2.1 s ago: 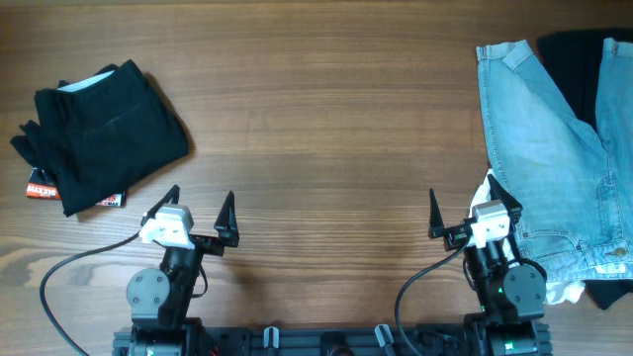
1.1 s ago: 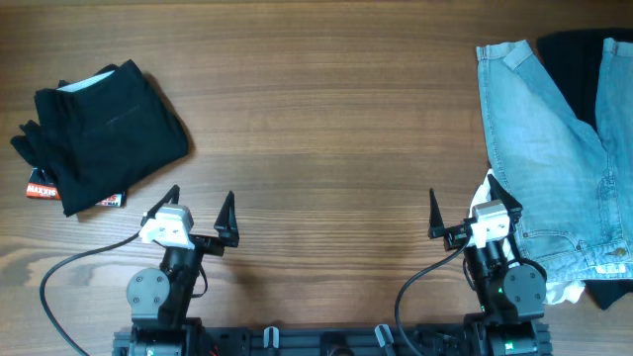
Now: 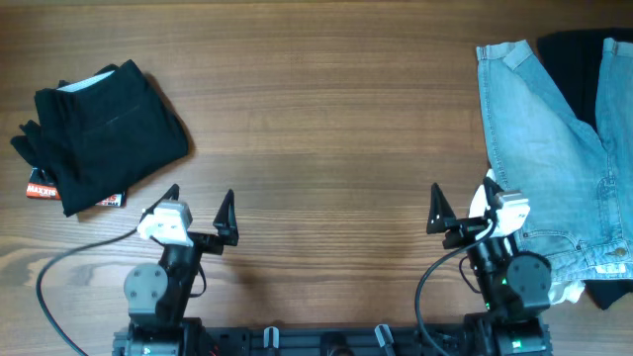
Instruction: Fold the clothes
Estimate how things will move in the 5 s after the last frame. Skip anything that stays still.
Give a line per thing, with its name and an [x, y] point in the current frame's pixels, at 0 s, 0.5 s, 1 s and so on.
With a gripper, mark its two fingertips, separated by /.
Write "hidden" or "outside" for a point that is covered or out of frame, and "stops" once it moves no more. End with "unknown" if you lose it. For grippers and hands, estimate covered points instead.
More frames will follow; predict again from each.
light blue denim shorts: [574, 166] [574, 166] [574, 166] [573, 166] [544, 148] [469, 122] [438, 114] [438, 112] [407, 133] [377, 154] [365, 161]
robot's left gripper: [179, 186]/[229, 191] [179, 173]/[229, 169] [179, 173]/[229, 168] [179, 173]/[229, 168] [179, 169]/[228, 164] [178, 166]/[228, 162] [182, 167]/[231, 163] [186, 171]/[234, 165] [181, 157]/[230, 152] [224, 180]/[264, 171] [276, 196]/[277, 196]
robot's right gripper: [434, 185]/[484, 179] [427, 169]/[476, 170] [473, 148]/[521, 160] [499, 154]/[506, 156] [533, 92]/[534, 92] [376, 25]/[385, 25] [350, 121]/[384, 118] [315, 151]/[339, 145] [257, 194]/[273, 185] [346, 126]/[382, 124] [372, 113]/[412, 108]

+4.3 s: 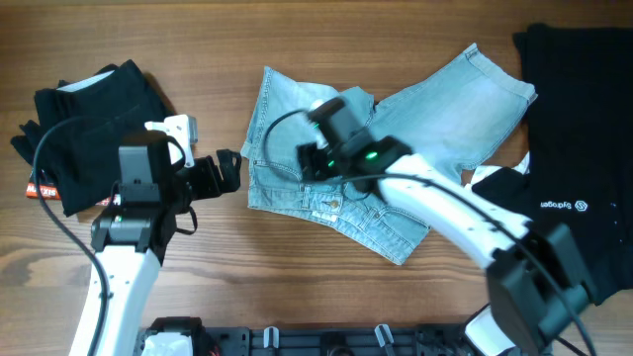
light blue denim shorts: [383, 150] [370, 157] [358, 164] [348, 171] [341, 161] [345, 166] [353, 213] [340, 231] [337, 219] [340, 179] [343, 138]
robot's left gripper: [194, 164]/[239, 157] [255, 189]/[293, 183] [269, 151]/[271, 151] [255, 161]/[257, 160] [251, 117]/[253, 117] [294, 82]/[296, 83] [283, 194]/[285, 195] [272, 201]/[274, 203] [272, 176]/[274, 178] [278, 134]/[280, 137] [281, 51]/[284, 53]
robot's right gripper: [299, 158]/[331, 150] [366, 119]/[405, 118] [370, 119]/[408, 114] [345, 116]/[378, 110] [367, 145]/[401, 141] [384, 144]/[429, 148] [361, 137]/[398, 137] [286, 207]/[293, 203] [285, 196]/[299, 189] [256, 222]/[247, 214] [309, 146]/[311, 147]

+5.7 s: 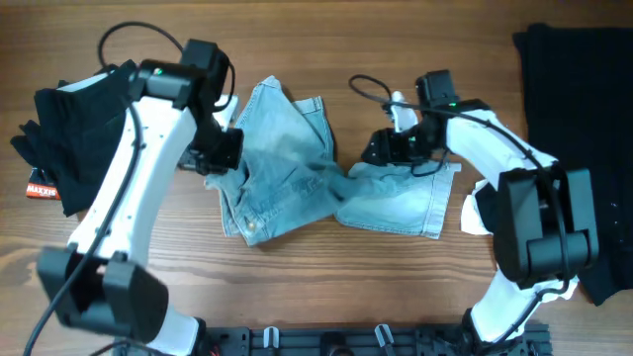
light blue denim shorts: [316, 174] [316, 175] [322, 163] [343, 117] [337, 124] [334, 124] [321, 139] [321, 160] [321, 160] [320, 160] [313, 166]
robot's left gripper: [221, 172]/[224, 172] [217, 182]/[219, 182] [222, 175]/[224, 175] [227, 12]/[252, 11] [212, 110]/[260, 107] [215, 129]/[242, 125] [222, 225]/[223, 225] [214, 221]/[215, 221] [201, 219]/[246, 200] [201, 247]/[239, 220] [219, 244]/[221, 242]
robot's right gripper: [361, 157]/[381, 157] [314, 135]/[337, 131] [322, 131]/[322, 131] [453, 50]/[477, 58] [433, 149]/[462, 159] [407, 195]/[437, 210] [431, 224]/[460, 240] [437, 218]/[466, 237] [423, 210]/[457, 244] [420, 226]/[450, 264] [421, 226]/[450, 264]

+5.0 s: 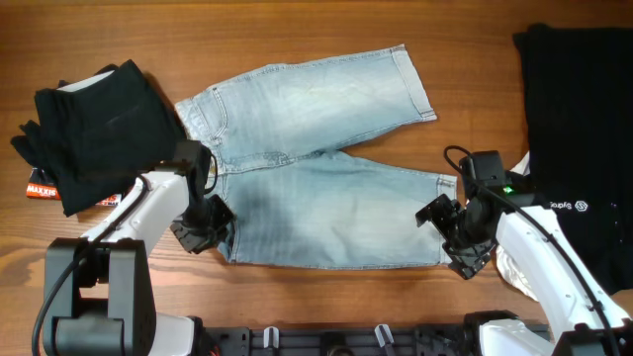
light blue denim shorts: [313, 166] [312, 169] [311, 172] [311, 162] [311, 151] [306, 143] [305, 140] [321, 145] [336, 149] [336, 149] [333, 163]
folded black clothes stack: [101, 137] [100, 138] [100, 139] [96, 143] [93, 147] stops
robot's left gripper: [219, 244]/[221, 242] [211, 259]/[223, 251] [215, 264]/[215, 264] [204, 233]/[204, 232] [201, 179]/[201, 178] [186, 135]/[198, 125] [174, 176]/[198, 152] [184, 190]/[211, 164] [203, 134]/[232, 111] [235, 122]/[256, 111] [235, 148]/[236, 148]
robot's right gripper: [421, 226]/[450, 264] [422, 246]/[439, 276] [430, 258]/[430, 259] [462, 193]/[462, 194] [448, 134]/[449, 135] [410, 79]/[422, 84] [399, 126]/[416, 131] [444, 177]/[448, 178] [452, 161]/[463, 165] [442, 161]/[454, 166] [438, 150]/[453, 156]

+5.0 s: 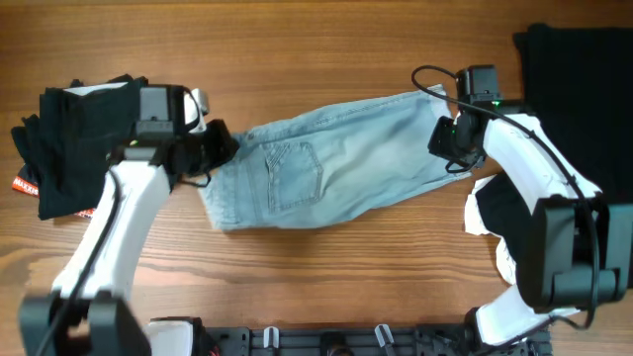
light blue denim shorts: [333, 163] [325, 200] [334, 220] [335, 217] [332, 200] [329, 184] [326, 170] [326, 171] [294, 168] [282, 161] [306, 160]
robot's left gripper: [235, 148]/[236, 148] [212, 221]/[212, 221] [225, 269]/[232, 264] [225, 281]/[246, 263] [245, 237]/[246, 236] [217, 166]/[221, 161] [196, 218]/[231, 189] [226, 210]/[226, 210] [191, 139]/[192, 138] [193, 145]/[195, 144] [271, 131]/[274, 130]
robot's right gripper: [438, 150]/[453, 156] [442, 162]/[457, 168] [451, 164]/[466, 170] [452, 165]/[467, 171] [466, 173]/[467, 173] [454, 161]/[455, 162] [447, 127]/[458, 133] [380, 152]/[386, 153] [284, 215]/[287, 214] [359, 159]/[367, 159] [394, 180]/[401, 181]

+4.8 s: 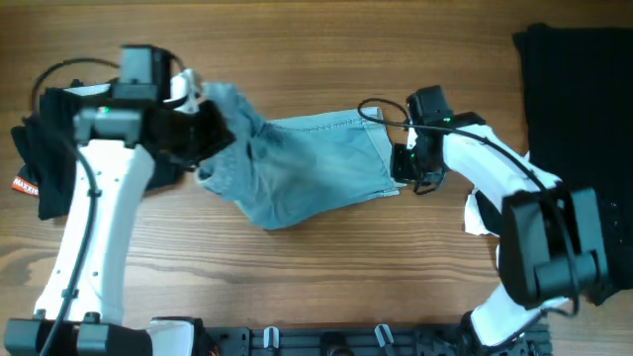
light blue denim shorts: [295, 163] [322, 156] [324, 161] [327, 161] [289, 151] [97, 107] [89, 138] [85, 144] stops
folded black clothes stack: [93, 147] [93, 147] [93, 147] [93, 147] [93, 148] [90, 154] [78, 165] [74, 168] stops
robot's left gripper: [227, 140]/[230, 138] [329, 129]/[333, 128] [278, 117]/[314, 105] [252, 147]/[285, 133] [274, 138]/[274, 138] [30, 107]/[30, 107] outside/[17, 114] [180, 104]/[226, 88] [175, 178]/[228, 167] [138, 216]/[198, 210] [143, 254]/[201, 247]
robot's right gripper: [398, 176]/[405, 177] [385, 184]/[391, 185] [431, 151]/[440, 153] [410, 152]/[419, 153] [410, 152]/[419, 153] [410, 152]/[419, 153] [409, 152]/[419, 153] [396, 128]/[437, 135] [429, 164]/[475, 178] [458, 193]/[512, 197] [460, 195]/[514, 200]

